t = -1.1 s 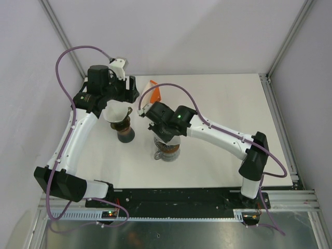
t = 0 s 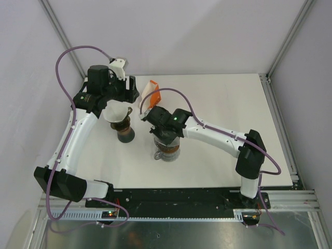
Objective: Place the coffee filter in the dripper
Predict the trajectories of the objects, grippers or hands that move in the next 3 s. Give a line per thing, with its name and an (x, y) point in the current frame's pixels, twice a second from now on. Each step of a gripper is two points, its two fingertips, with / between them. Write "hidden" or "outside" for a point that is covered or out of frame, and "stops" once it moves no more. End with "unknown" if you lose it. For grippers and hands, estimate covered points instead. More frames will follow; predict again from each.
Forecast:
robot's left gripper: (124, 90)/(138, 93) (124, 90)/(138, 93) (122, 89)/(137, 93) (80, 88)/(98, 87) (70, 109)/(87, 105) (75, 123)/(91, 116) (78, 125)/(94, 118)
robot's right gripper: (167, 141)/(167, 141) (166, 134)/(166, 134) (181, 107)/(181, 107) (229, 95)/(242, 97) (236, 106)/(250, 110) (240, 115)/(253, 120) (241, 117)/(254, 121)

